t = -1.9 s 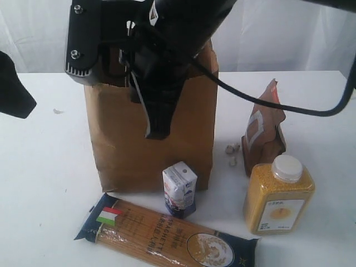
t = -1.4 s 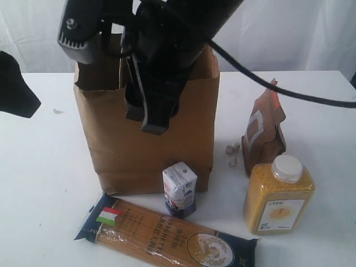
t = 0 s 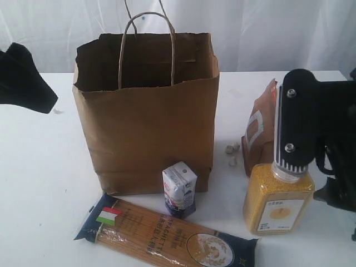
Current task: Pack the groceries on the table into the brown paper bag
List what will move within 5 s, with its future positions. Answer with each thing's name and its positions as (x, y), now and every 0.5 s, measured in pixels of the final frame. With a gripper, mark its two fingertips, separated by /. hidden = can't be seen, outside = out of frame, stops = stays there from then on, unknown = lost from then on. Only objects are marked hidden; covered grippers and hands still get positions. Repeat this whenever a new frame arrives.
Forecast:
yellow grain bottle with white cap: (278, 196) (278, 196) (279, 196) (279, 196) (284, 200) (295, 148) (278, 104) (240, 88) (202, 73) (179, 66) (168, 65)
robot's left gripper: (5, 86)/(57, 96) (2, 93)/(54, 105) (2, 93)/(53, 106) (2, 93)/(53, 106) (2, 93)/(53, 106) outside/(51, 105) (8, 92)/(59, 103) (10, 93)/(61, 103) (11, 91)/(61, 102) stops
robot's right gripper: (321, 197)/(323, 141) (285, 196)/(284, 150) (279, 191)/(281, 150) (270, 207)/(272, 167) (277, 214)/(279, 182) (273, 168)/(285, 137) (261, 21)/outside (176, 13)/outside (166, 60)/(188, 34) (165, 73)/(185, 48) (157, 63)/(182, 33)

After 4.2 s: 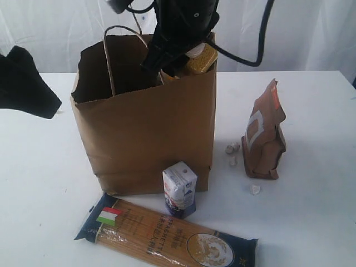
yellow grain bottle with white cap: (186, 67) (175, 66) (163, 65) (151, 64) hidden hidden hidden hidden hidden hidden hidden
brown paper bag with handles: (147, 112) (147, 112) (147, 112) (147, 112) (147, 112) (146, 111) (146, 111) (142, 111) (137, 112) stops
robot's left gripper: (11, 90)/(62, 101) (11, 90)/(61, 101) (12, 91)/(62, 102) (12, 91)/(62, 102) (14, 92)/(64, 103) (18, 94)/(68, 103) (18, 94)/(68, 103) (19, 94)/(69, 103) (25, 90)/(43, 93) outside outside
robot's right gripper: (168, 72)/(188, 47) (165, 73)/(184, 48) (155, 60)/(179, 30) (154, 59)/(179, 29) (157, 41)/(185, 10) (157, 41)/(185, 10) (160, 23)/outside (151, 25)/outside outside (311, 121)/(337, 98) (319, 189)/(339, 170)

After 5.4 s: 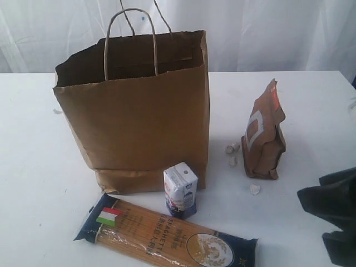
robot's right gripper: (300, 200)/(321, 186) (257, 192)/(281, 188) (246, 187)/(267, 187) (240, 192)/(259, 190) (251, 187)/(259, 186) (237, 117)/(245, 116) (219, 23)/(227, 22) (171, 52)/(187, 48) (172, 16)/(212, 7) (268, 46)/(313, 31) (288, 116)/(331, 101)

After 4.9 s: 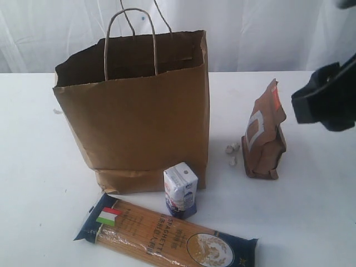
brown pouch with orange label: (264, 133) (264, 133) (264, 133) (265, 130) (267, 127) (267, 126) (266, 126) (266, 126) (268, 125) (271, 125) (272, 124)
robot's right gripper: (294, 104)/(339, 89) (253, 143)/(283, 129) (228, 168)/(246, 157) (220, 161)/(237, 154) (228, 160)/(245, 154) (241, 158)/(258, 152) (225, 167)/(242, 161) (222, 172)/(238, 164) (238, 163)/(259, 155) (226, 166)/(248, 158) (212, 169)/(233, 164)

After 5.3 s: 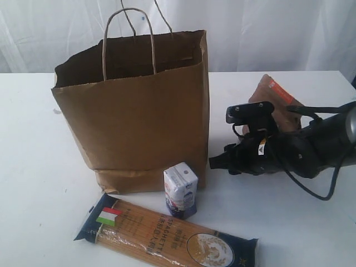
robot's right gripper: (223, 162)/(244, 158) (225, 166)/(237, 164) (231, 153)/(237, 152) (234, 103)/(240, 101) (242, 24)/(250, 23) (184, 28)/(192, 27) (165, 30)/(197, 23) (223, 49)/(256, 32) (249, 147)/(278, 131) (234, 172)/(254, 164) (224, 141)/(244, 137)

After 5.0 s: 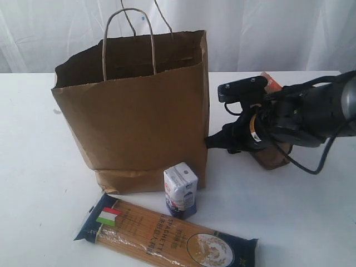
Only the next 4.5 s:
brown pouch with orange label: (270, 121) (268, 118) (266, 115) (263, 112) stops
robot's right gripper: (224, 141)/(244, 137) (221, 148)/(246, 143) (222, 156)/(248, 150) (218, 154)/(237, 151) (241, 156)/(244, 156) (254, 163)/(256, 163) (249, 119)/(251, 118) (214, 35)/(216, 34) (151, 27)/(179, 22) (245, 39)/(284, 27)

